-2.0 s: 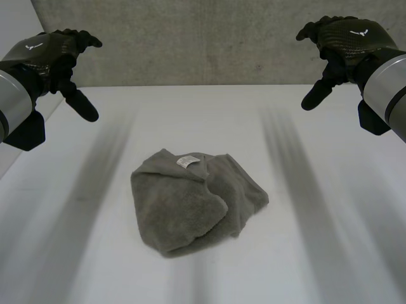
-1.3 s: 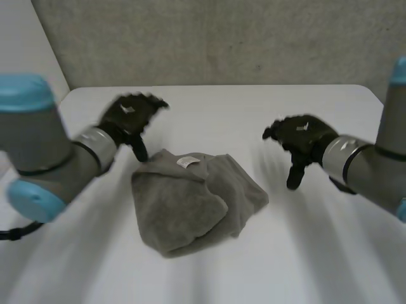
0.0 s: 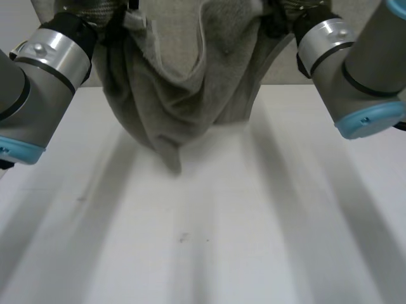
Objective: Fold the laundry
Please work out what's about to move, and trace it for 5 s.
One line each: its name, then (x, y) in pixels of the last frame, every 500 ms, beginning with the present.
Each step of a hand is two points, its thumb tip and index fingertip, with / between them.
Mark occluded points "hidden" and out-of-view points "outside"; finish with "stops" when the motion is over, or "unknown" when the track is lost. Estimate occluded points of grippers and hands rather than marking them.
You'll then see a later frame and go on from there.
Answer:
gray towel: (185, 77) (210, 166) (213, 205) (221, 94) (199, 104) (205, 159) (206, 161) (205, 161) (214, 173) (228, 186) (226, 176)
left robot hand: (124, 27)/(132, 10) (141, 187)/(153, 170) (99, 219)/(116, 194) (97, 62)/(103, 42) (104, 106)/(108, 91) (107, 181)/(117, 158) (108, 195)/(131, 164) (107, 189)/(121, 168) (100, 197)/(113, 181) (103, 193)/(117, 176) (119, 156)/(131, 135)
right robot hand: (274, 29)/(266, 10) (298, 186)/(281, 165) (332, 215)/(308, 197) (339, 32)/(331, 14) (296, 108)/(284, 87) (302, 184)/(285, 163) (304, 187)/(287, 166) (309, 182)/(293, 161) (329, 189)/(312, 169) (344, 188)/(327, 170) (329, 159)/(316, 135)

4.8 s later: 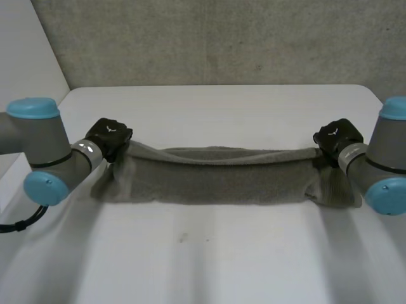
gray towel: (226, 176) (226, 176) (226, 176) (226, 176) (226, 175) (246, 177) (252, 180) (231, 182) stops
left robot hand: (119, 155)/(129, 137) (118, 157)/(134, 132) (98, 148)/(116, 117) (121, 171)/(138, 144) (118, 176)/(139, 136) (118, 179)/(142, 132) (120, 179)/(145, 129) (121, 175)/(147, 123) (190, 190)/(216, 140) (216, 190)/(240, 142) (199, 178)/(219, 129)
right robot hand: (327, 158)/(317, 140) (331, 162)/(314, 128) (344, 144)/(329, 101) (302, 173)/(285, 138) (311, 164)/(295, 122) (358, 161)/(347, 132) (334, 171)/(324, 152) (195, 193)/(181, 172) (260, 205)/(242, 166) (300, 214)/(279, 164) (302, 217)/(280, 168)

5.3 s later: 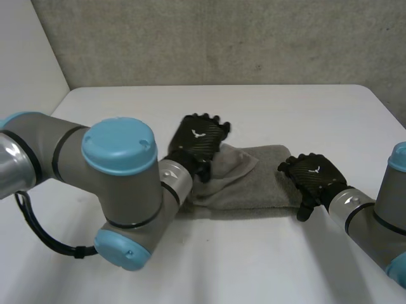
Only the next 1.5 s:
gray towel: (231, 182) (219, 180) (206, 179) (197, 177)
left robot hand: (205, 179)/(227, 127) (169, 183)/(188, 131) (133, 187)/(149, 134) (104, 191)/(118, 137)
right robot hand: (302, 217)/(280, 168) (251, 210)/(231, 174) (200, 204)/(182, 180) (159, 198)/(143, 184)

